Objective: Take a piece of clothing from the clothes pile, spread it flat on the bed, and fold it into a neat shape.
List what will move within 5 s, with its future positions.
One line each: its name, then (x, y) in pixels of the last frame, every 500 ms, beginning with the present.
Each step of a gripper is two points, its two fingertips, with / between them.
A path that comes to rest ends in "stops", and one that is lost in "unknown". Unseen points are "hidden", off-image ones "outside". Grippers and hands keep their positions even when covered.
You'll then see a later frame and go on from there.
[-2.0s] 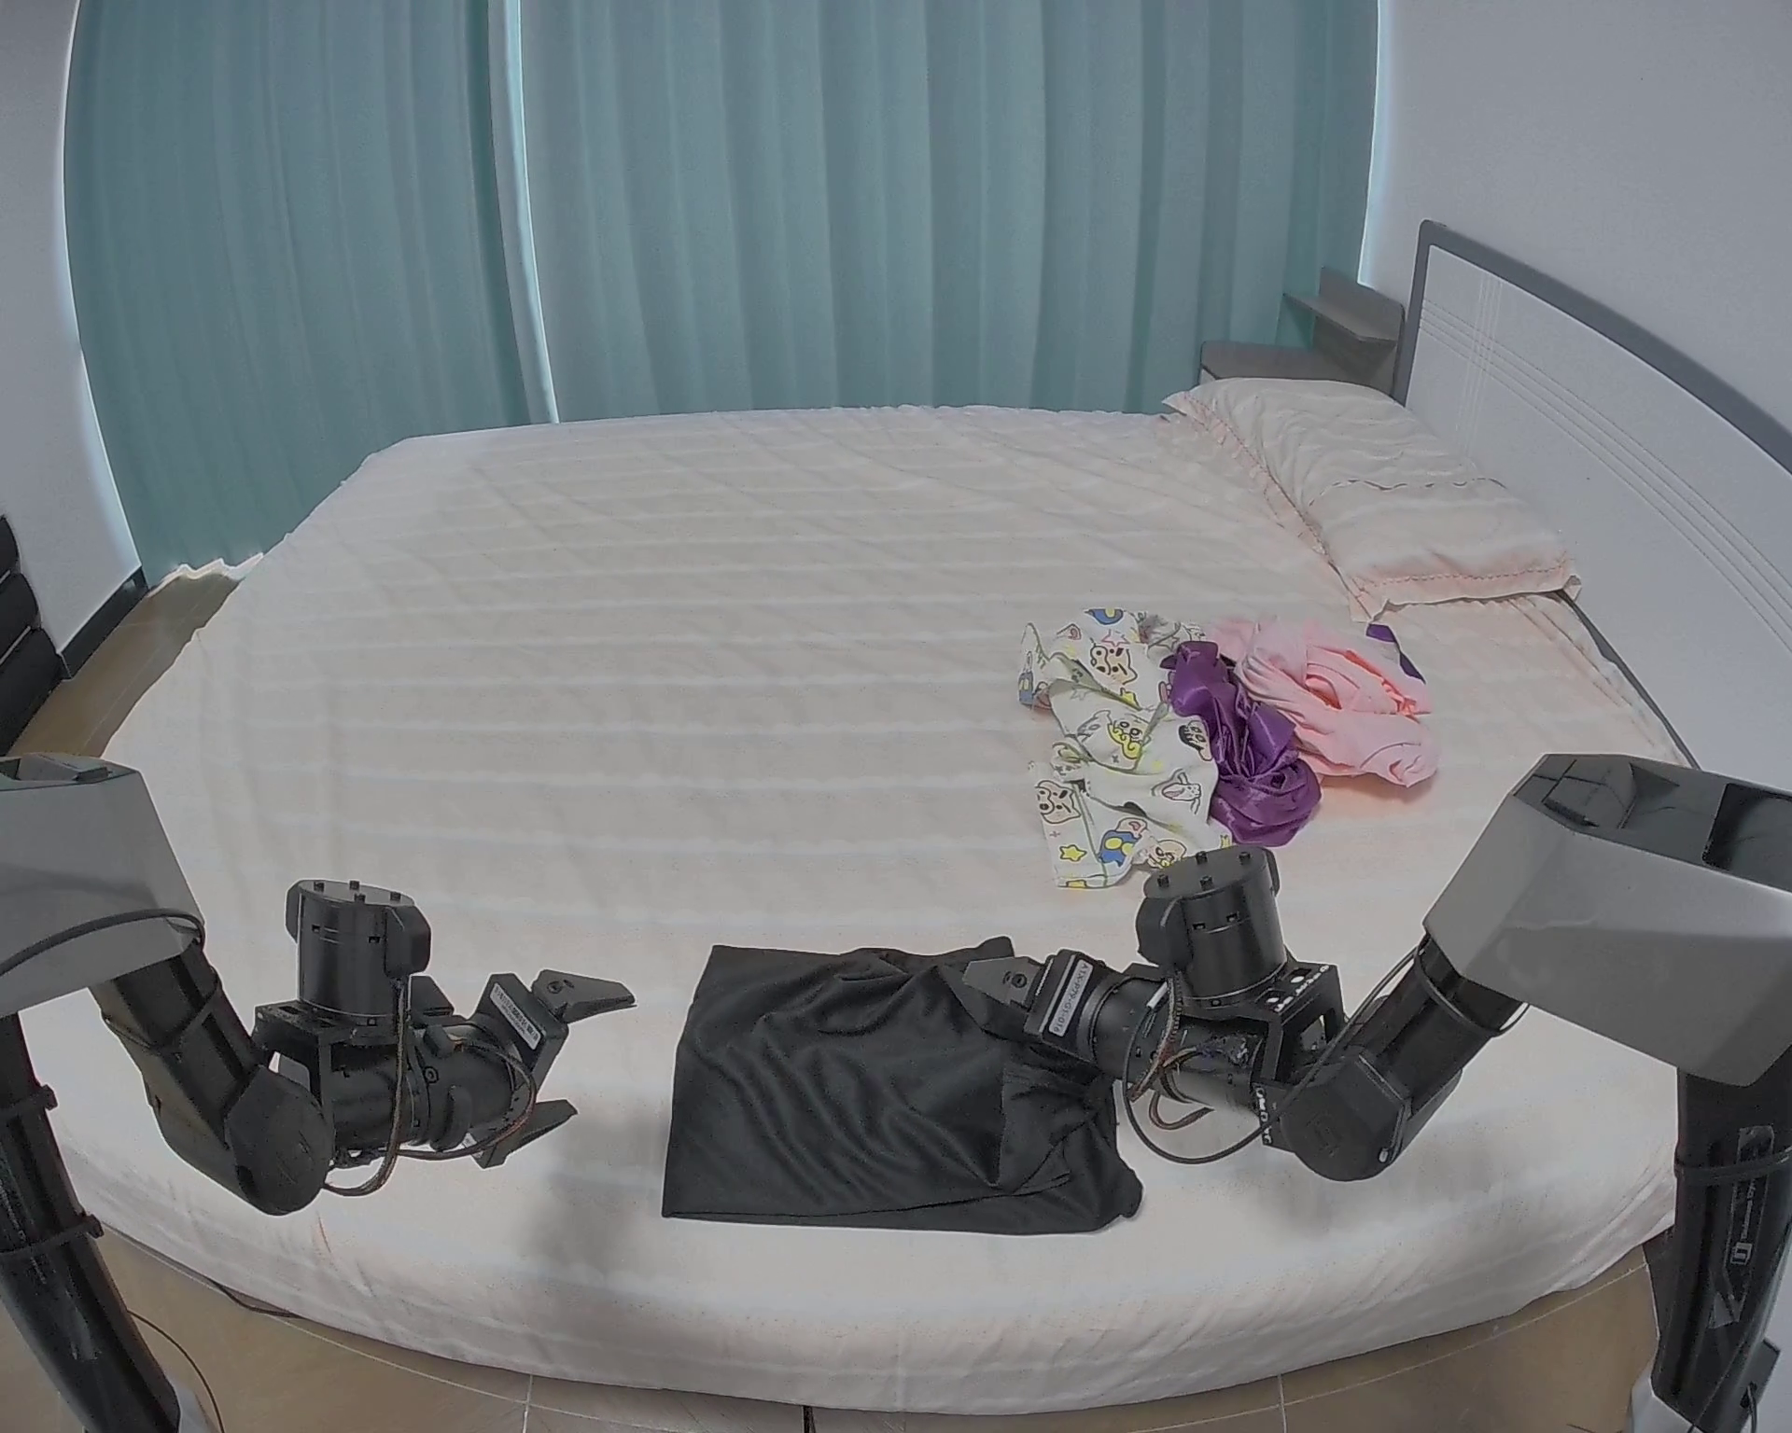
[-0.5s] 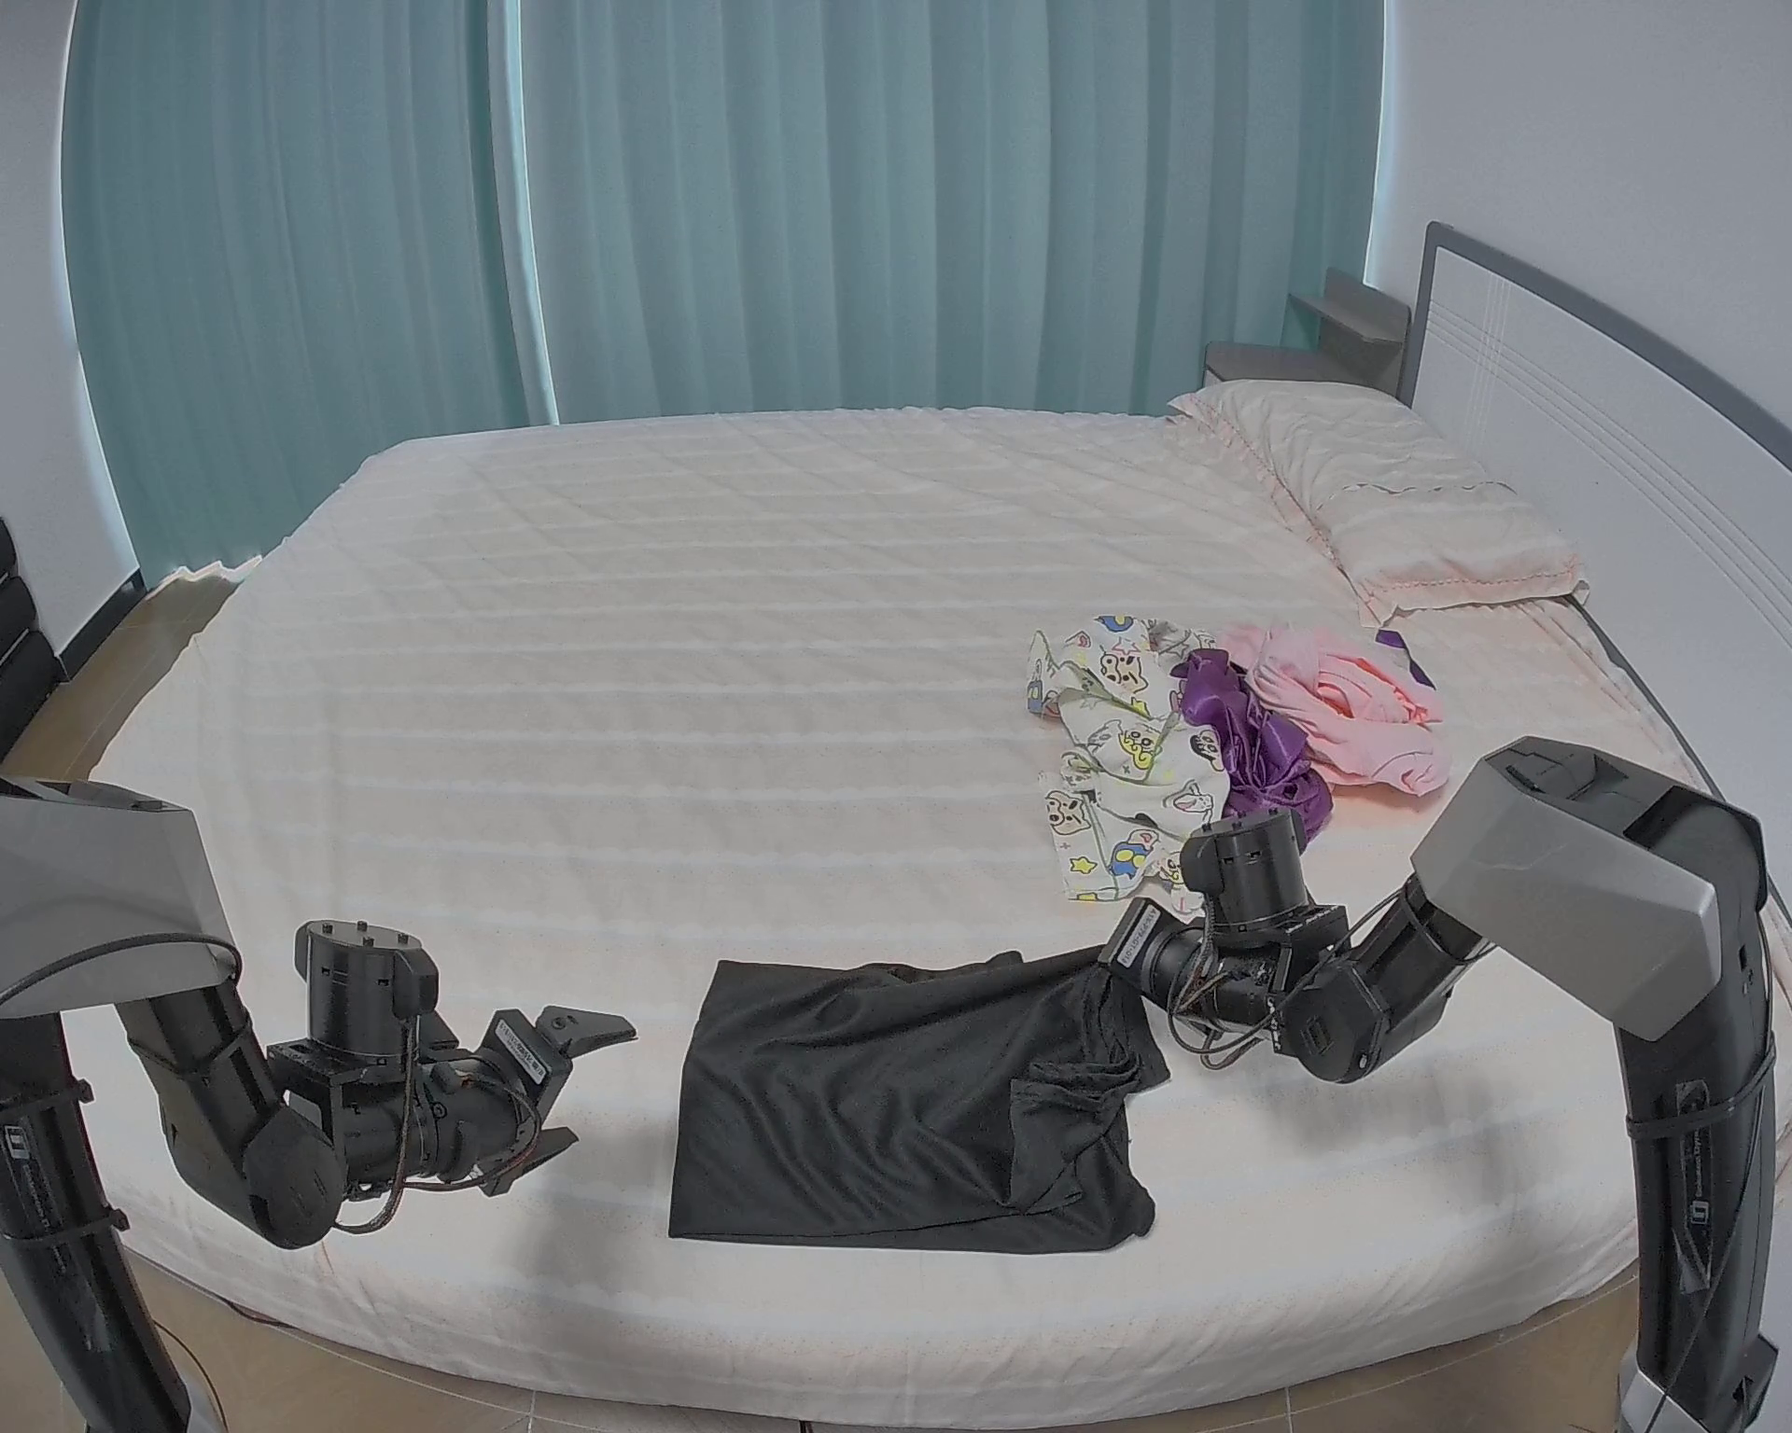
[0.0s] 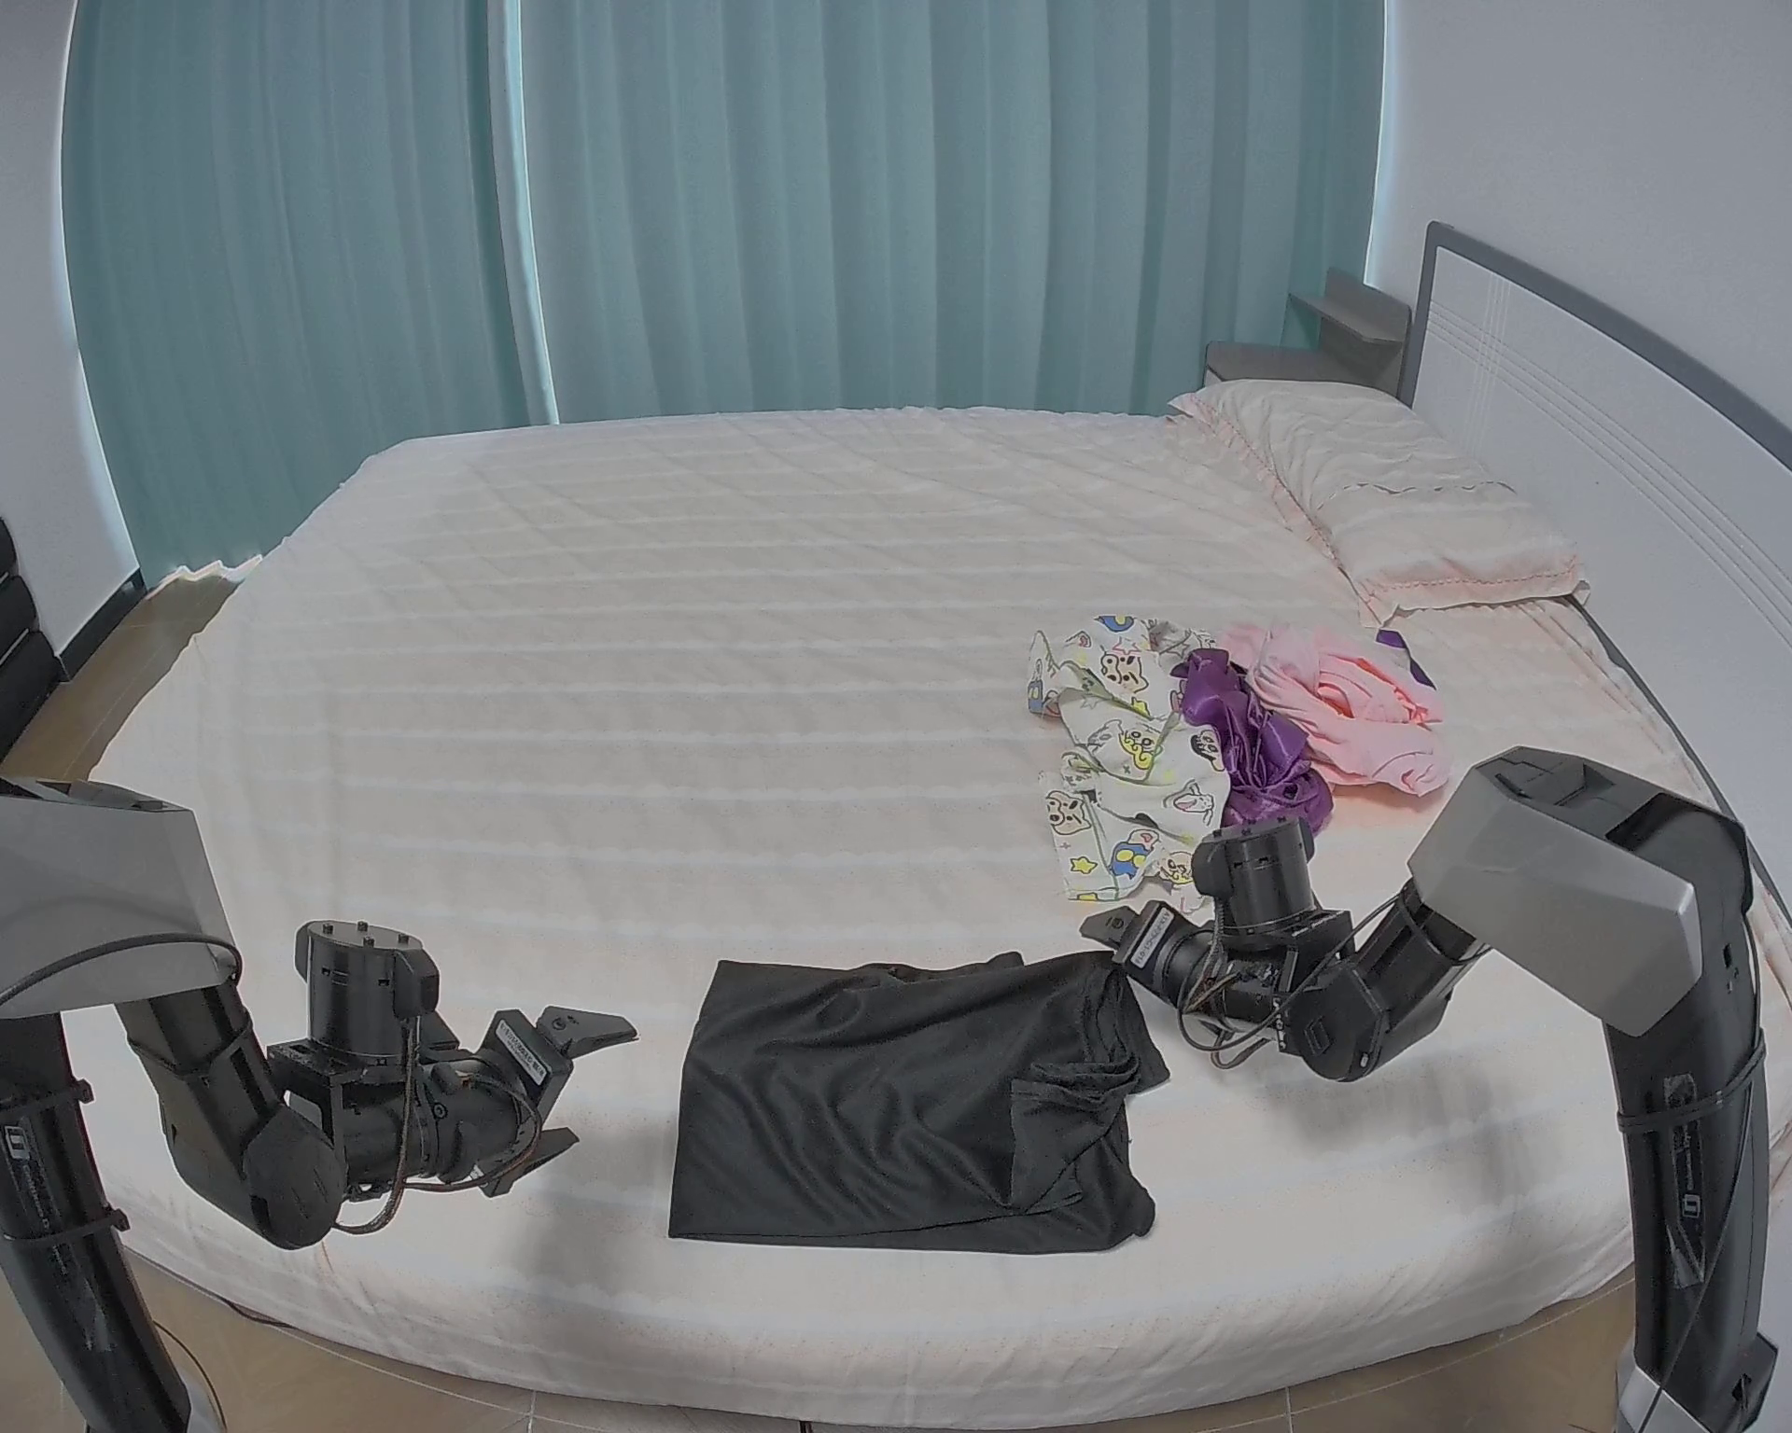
robot's right gripper: (1094, 925)/(1173, 984) (1031, 1002)/(1144, 1011) (991, 1105)/(1084, 1079) (1095, 1121)/(1102, 1119) (1121, 1190)/(1152, 1180) (1105, 1129)/(1216, 1107) (1087, 970)/(1182, 1000) (1046, 929)/(1139, 968) (1044, 958)/(1123, 989) (1110, 948)/(1115, 951) (1132, 928)/(1136, 931)

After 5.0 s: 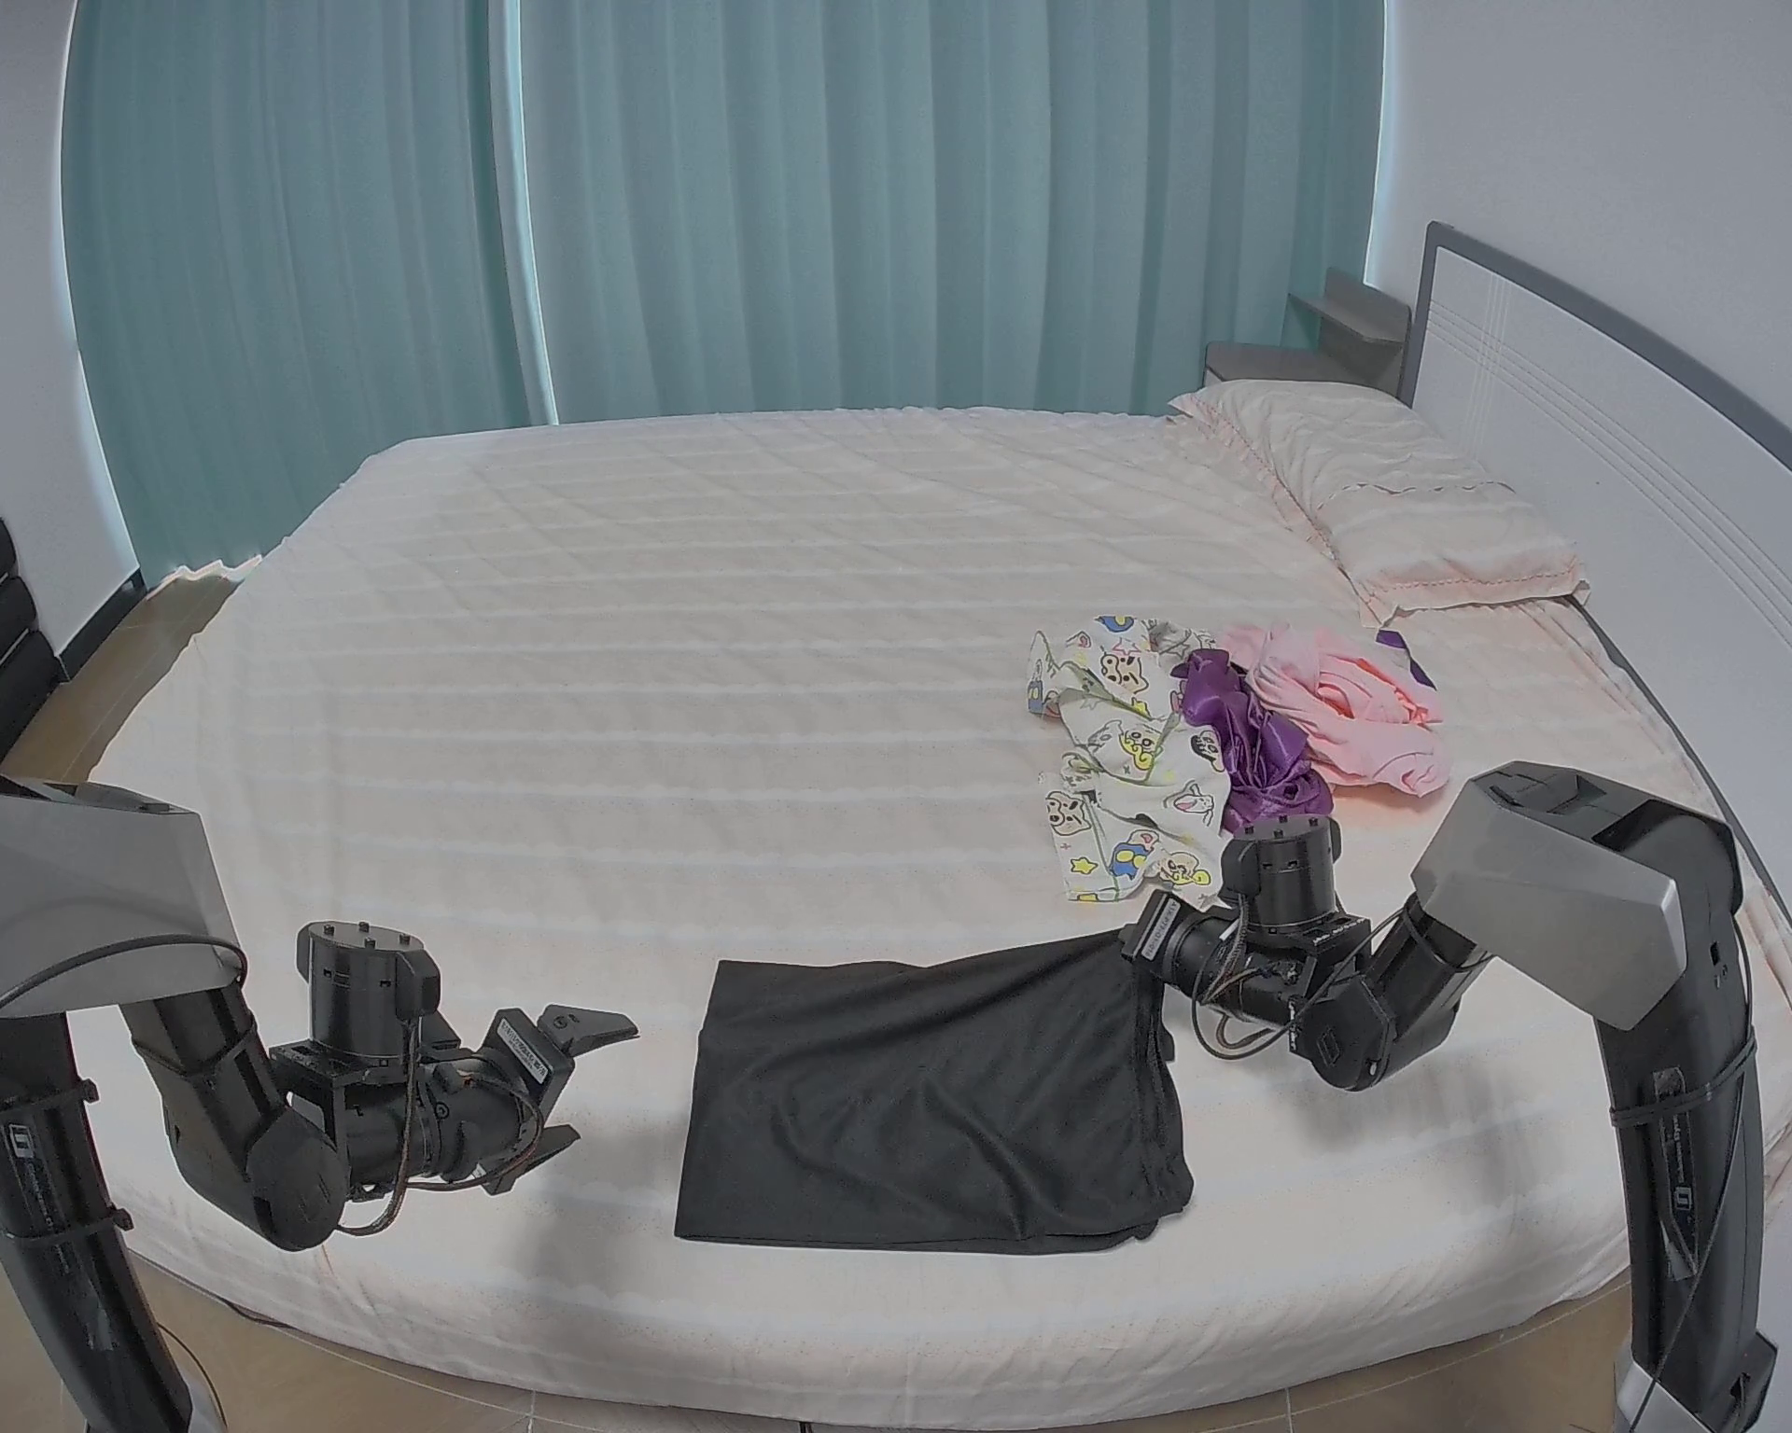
robot's left gripper: (574, 1130)/(631, 1029) (574, 1130)/(631, 1029) (573, 1130)/(631, 1029) (573, 1130)/(630, 1029) (573, 1130)/(630, 1029) (573, 1130)/(631, 1029) (574, 1130)/(631, 1028) (573, 1130)/(630, 1028) (627, 1138)/(707, 1055) (680, 1106)/(788, 1063) (685, 1112)/(792, 1072)
robot's right gripper: (1132, 928)/(1136, 931) (1144, 934)/(1149, 936) (1115, 905)/(1198, 958) (1134, 1044)/(1225, 1098) (1133, 1130)/(1200, 1167) (1189, 1187)/(1194, 1189) (1189, 1204)/(1195, 1206) (1146, 1151)/(1242, 1197) (1134, 1076)/(1222, 1129) (1087, 1086)/(1179, 1123) (1082, 1090)/(1177, 1116)

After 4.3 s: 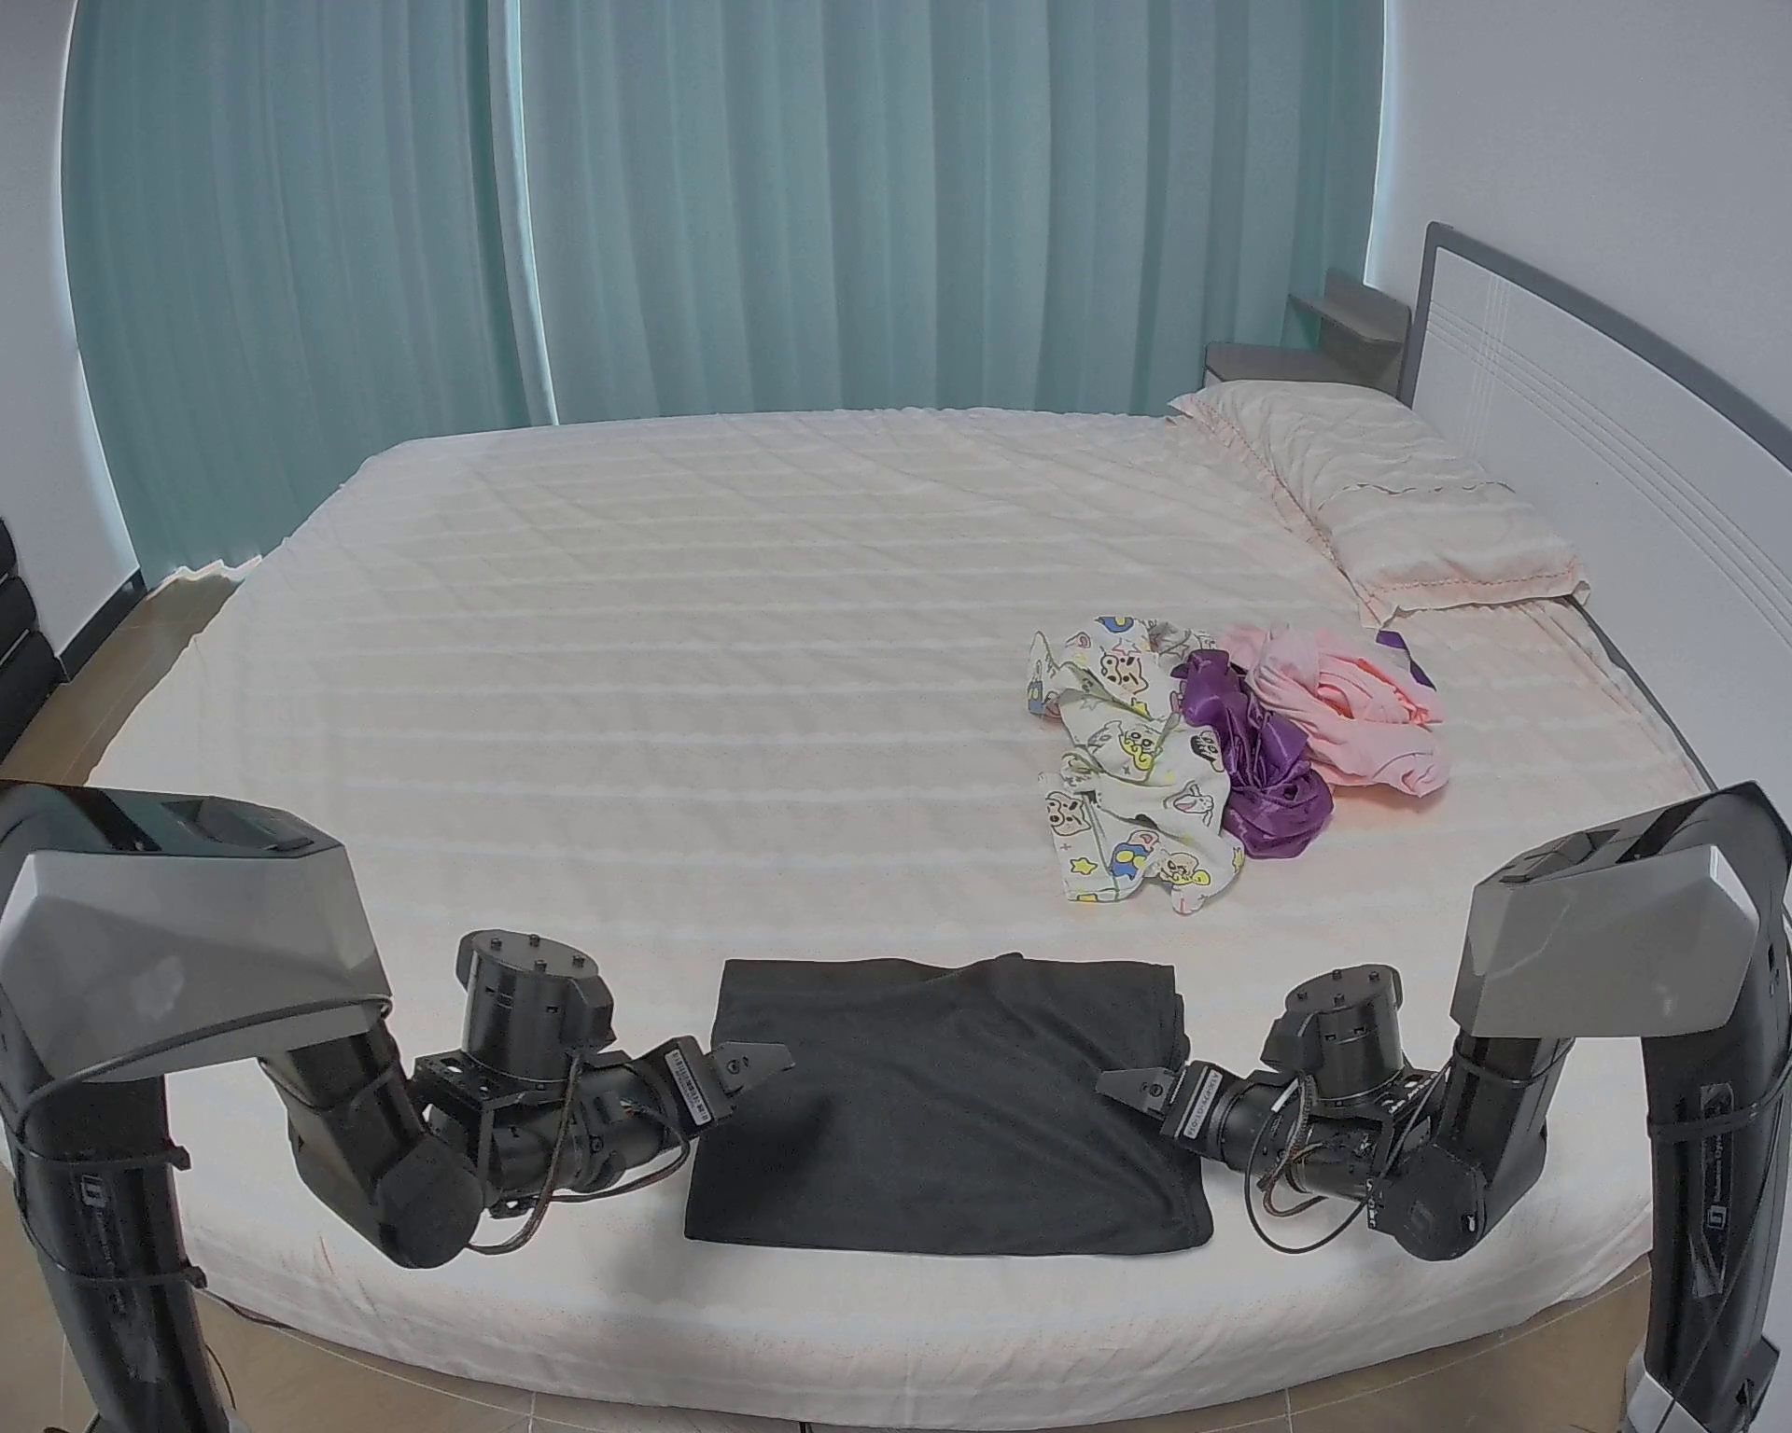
robot's left gripper: (678, 1112)/(781, 1058) (681, 1110)/(787, 1069) (694, 1102)/(800, 1062) (709, 1094)/(814, 1054) (720, 1097)/(825, 1058) (767, 1067)/(775, 1064) (761, 1091)/(769, 1088) (760, 1078)/(769, 1075) stops
robot's right gripper: (1108, 1077)/(1200, 1121) (1072, 1087)/(1164, 1119) (1081, 1099)/(1178, 1117) (1059, 1083)/(1152, 1099) (1018, 1085)/(1111, 1096) (1013, 1093)/(1106, 1103) (1044, 1095)/(1083, 1101) (1063, 1086)/(1072, 1087) (1072, 1080)/(1081, 1081) (1079, 1070)/(1087, 1071) (1095, 1076)/(1104, 1078)

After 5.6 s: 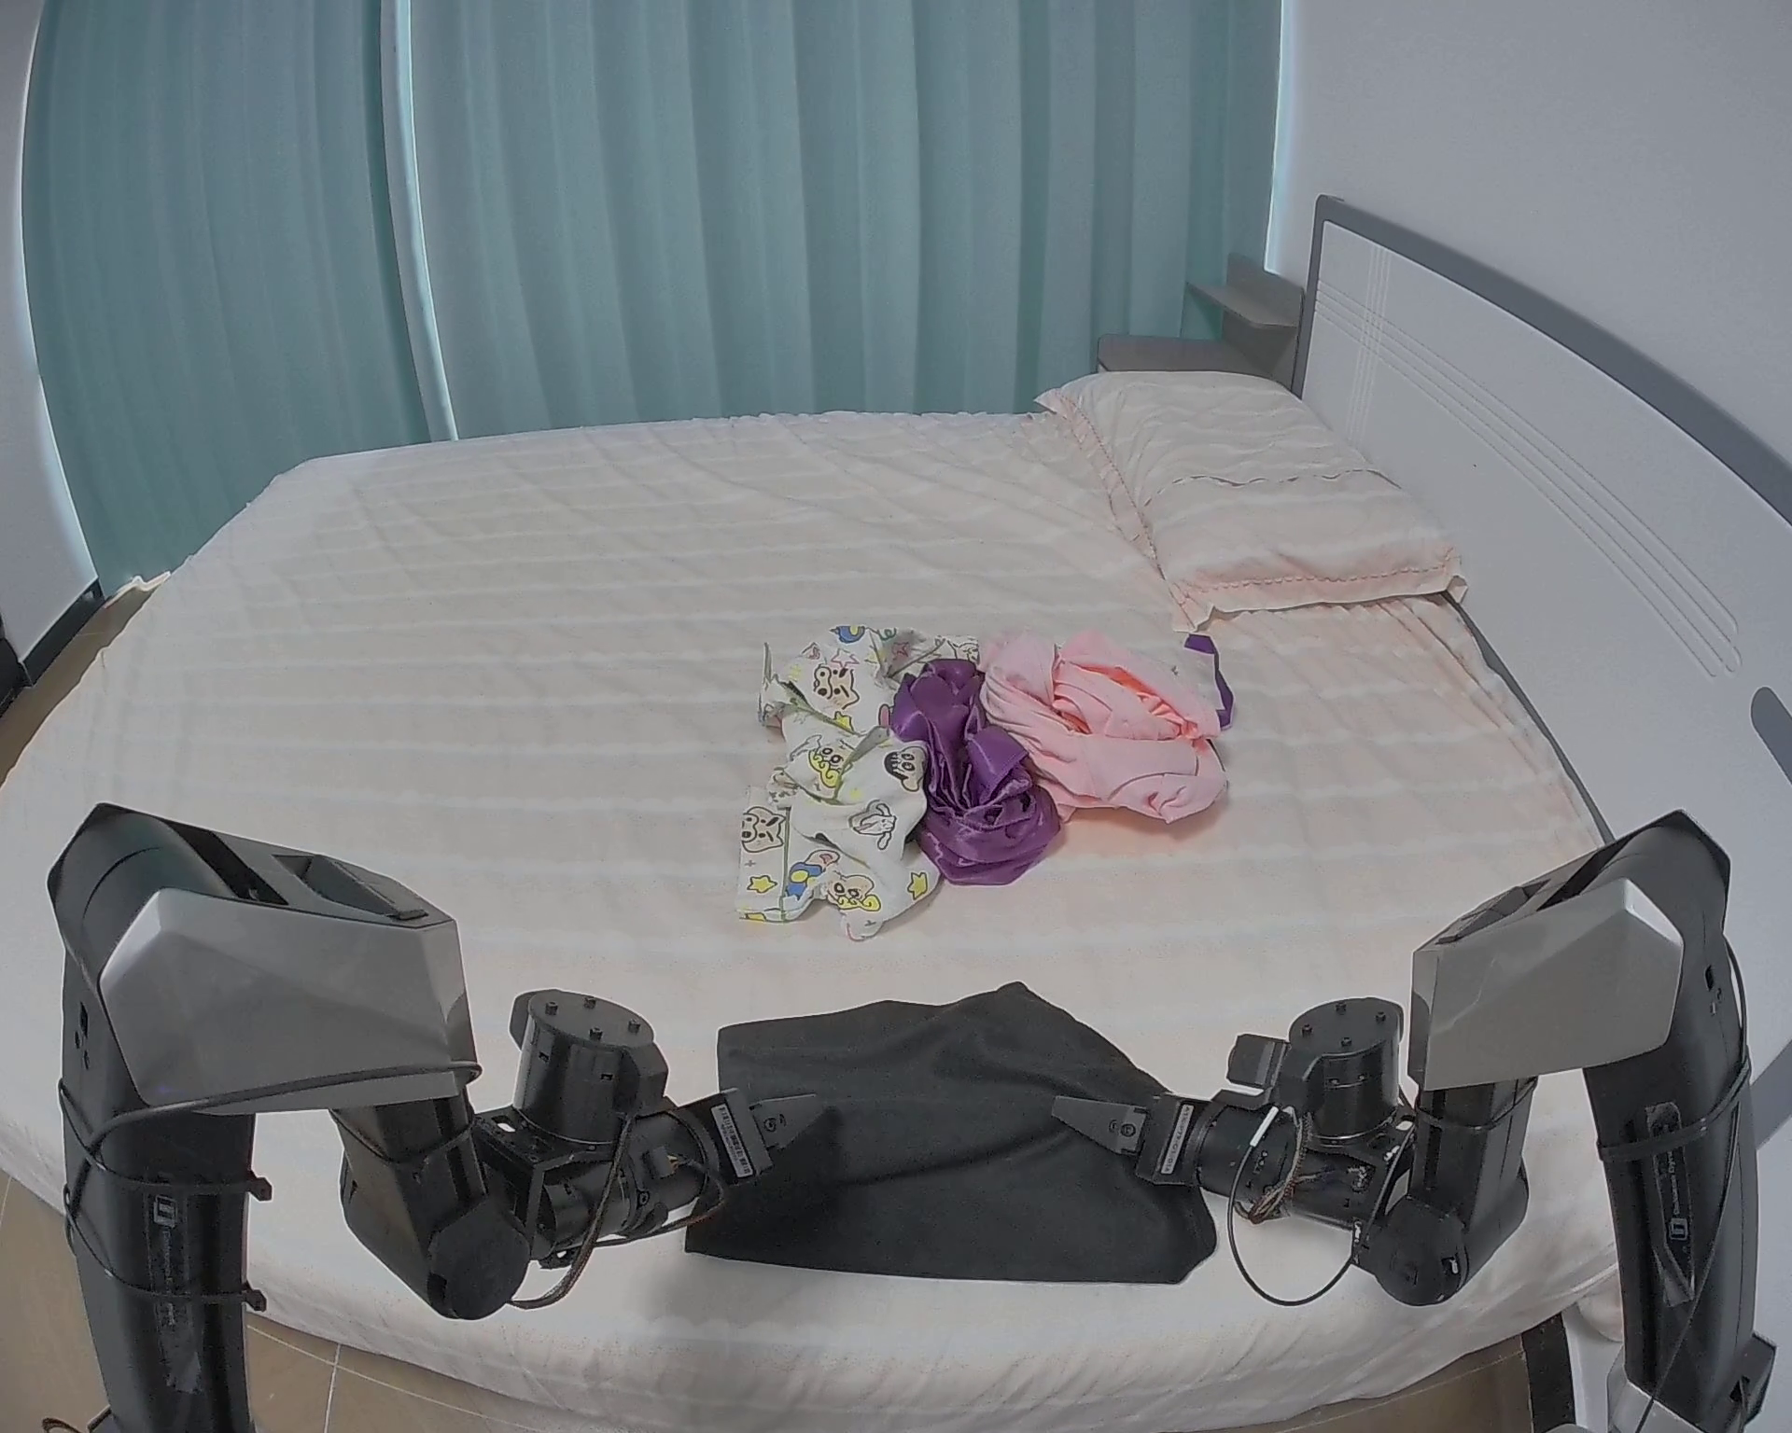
robot's left gripper: (711, 1135)/(808, 1104) (681, 1071)/(785, 1021) (738, 1030)/(758, 1020) (722, 971)/(727, 967) (714, 977)/(719, 973) (707, 979)/(712, 976) (701, 983)/(706, 979) (701, 985)/(706, 981) stops
robot's right gripper: (1063, 1098)/(1149, 1112) (1136, 1024)/(1216, 1051) (1128, 1004)/(1202, 1041) (1084, 1003)/(1160, 1046) (1052, 995)/(1129, 1040) (1086, 985)/(1091, 988) (1098, 999)/(1144, 1027) (1054, 1013)/(1135, 1067) (1090, 1020)/(1095, 1023) (1104, 981)/(1108, 985) (1114, 968)/(1119, 971)

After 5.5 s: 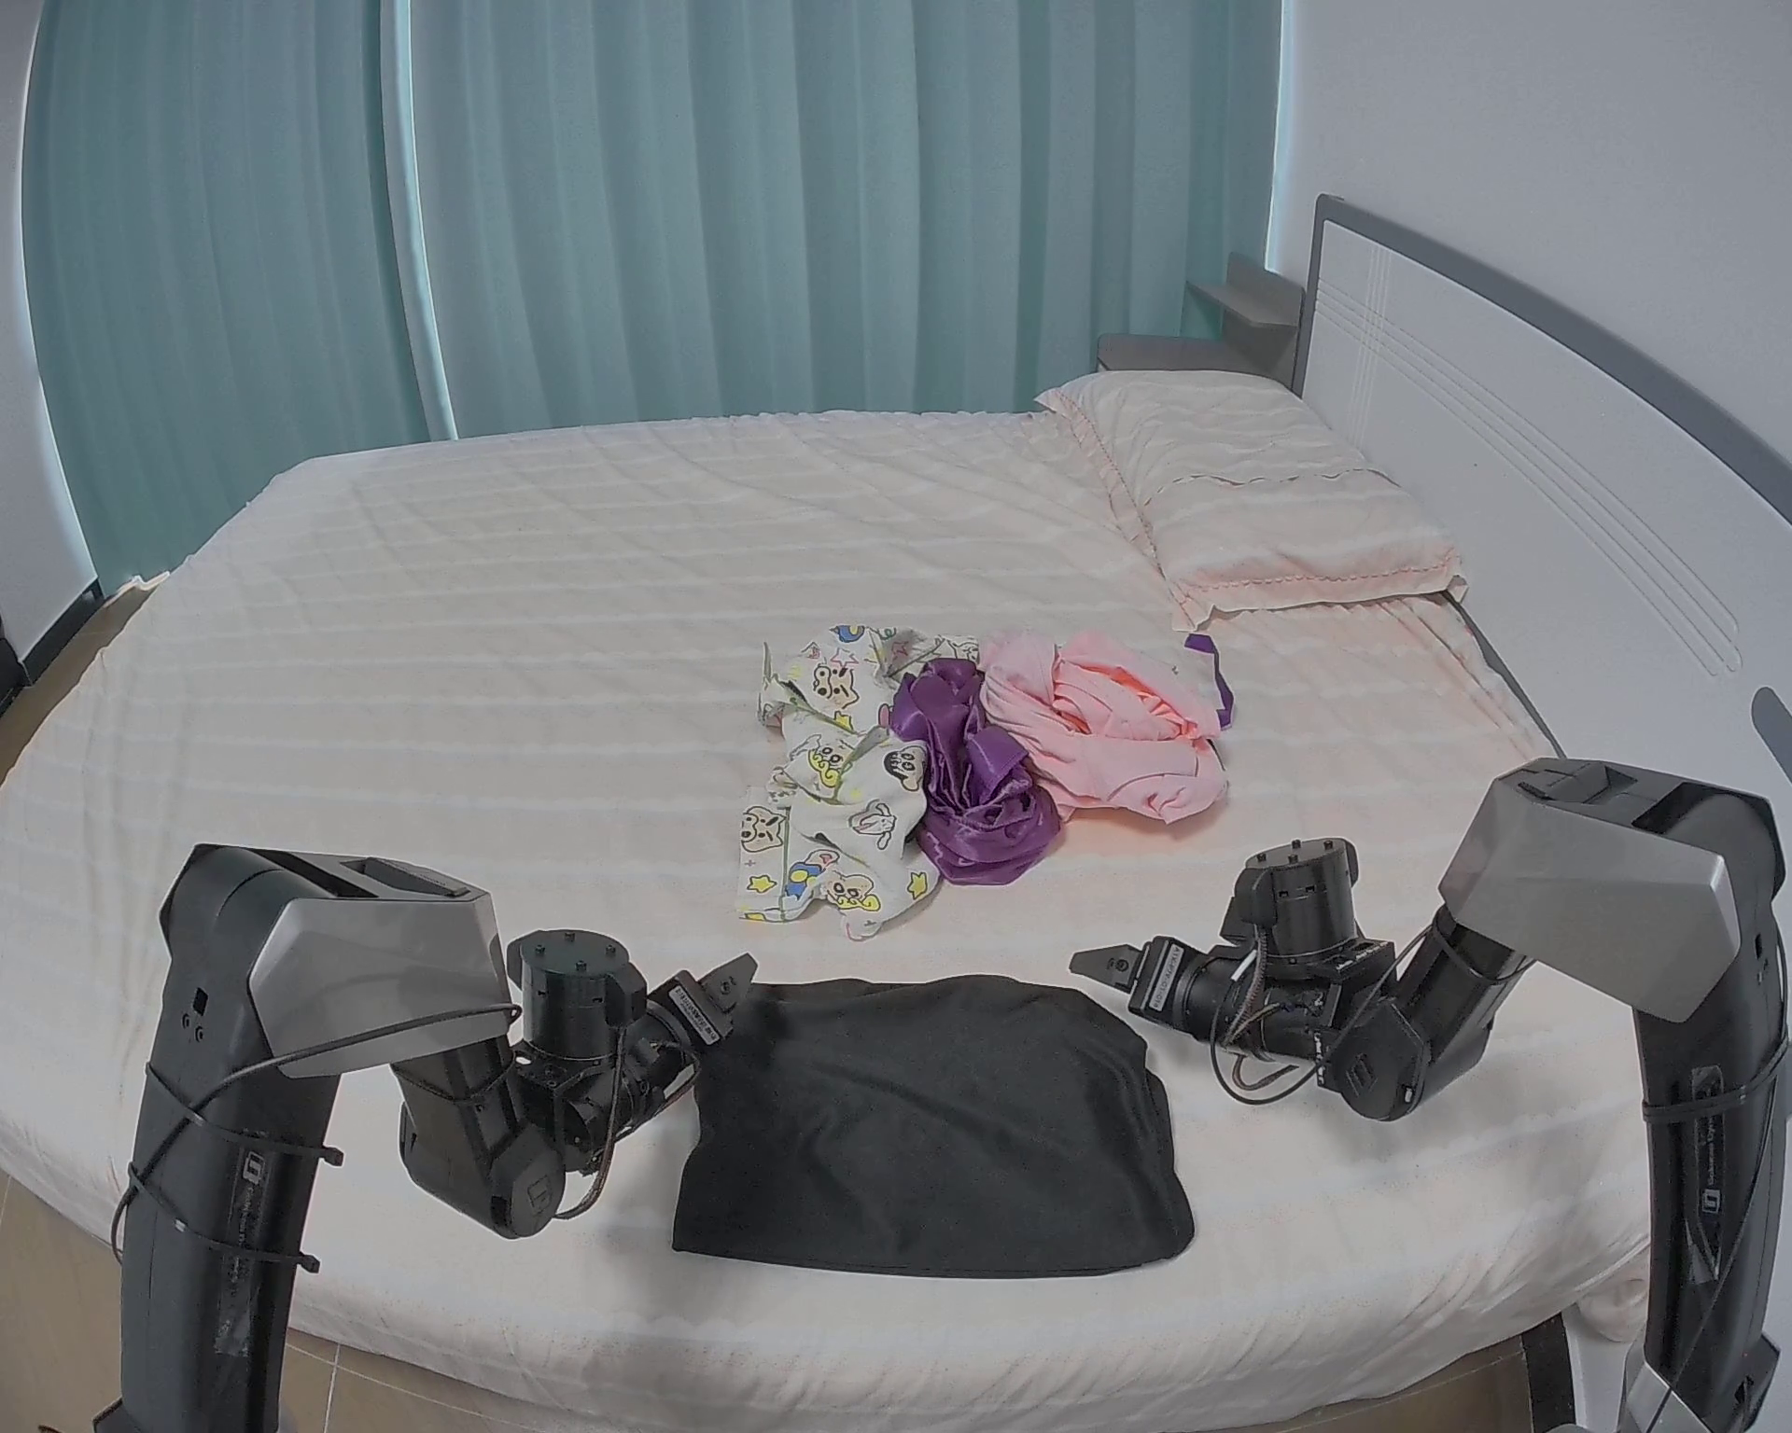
black garment: (927, 1128) (931, 1089) (934, 1049) (935, 1037) (933, 1038) (937, 1045) stops
robot's left gripper: (659, 1021)/(744, 962) (657, 1074)/(750, 1020) (674, 1124)/(779, 1092) (690, 1113)/(786, 1087) (726, 1135)/(733, 1134) (720, 1145)/(727, 1144) (700, 1163)/(729, 1158) (636, 1136)/(747, 1110) (629, 1048)/(719, 987) stops
robot's right gripper: (1079, 958)/(1170, 1001) (1127, 1031)/(1218, 1074) (1130, 1062)/(1220, 1100) (1115, 1069)/(1205, 1103) (1100, 1083)/(1192, 1111) (1147, 1127)/(1154, 1129) (1151, 1139)/(1158, 1141) (1144, 1082)/(1235, 1111) (1111, 966)/(1194, 1009) (1076, 931)/(1156, 979) (1042, 897)/(1106, 962)

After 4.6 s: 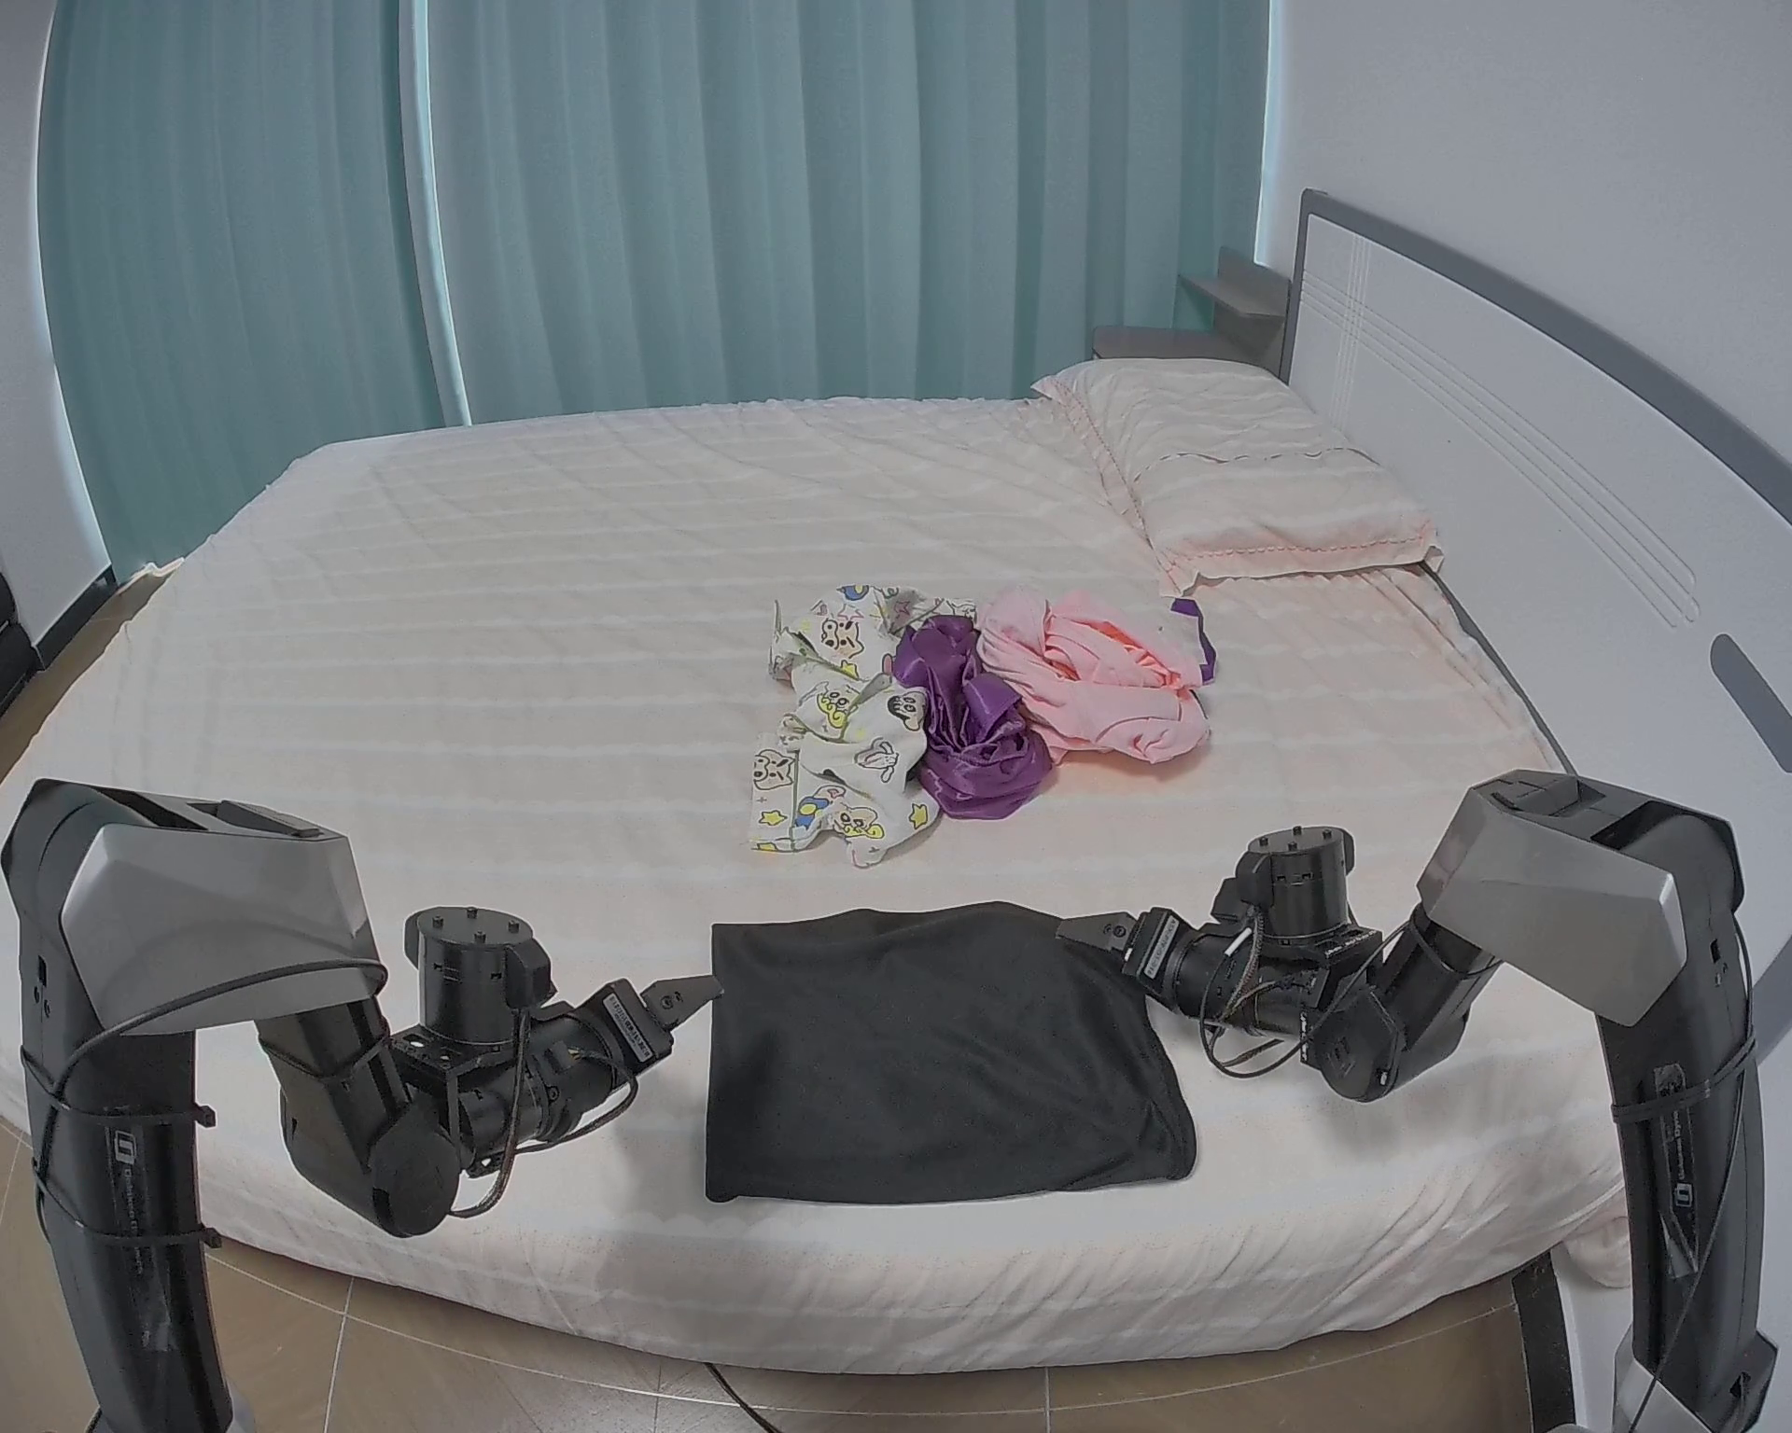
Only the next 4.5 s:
robot's left gripper: (625, 1050)/(712, 986) (626, 1056)/(714, 995) (626, 1046)/(713, 985) (615, 1018)/(701, 955) (531, 916)/(629, 847) (328, 939)/(431, 862) (180, 1023)/(272, 961) (40, 1116)/(124, 1092) outside/(63, 1140) outside/(85, 1174)
robot's right gripper: (1069, 926)/(1145, 980) (1040, 886)/(1101, 953) (1107, 800)/(1146, 879) (1149, 829)/(1201, 902) (1291, 818)/(1357, 887) (1511, 863)/(1572, 894) (1608, 1103)/(1675, 1076) (1664, 1211)/(1752, 1159) (1700, 1193)/outside (1707, 1187)/outside

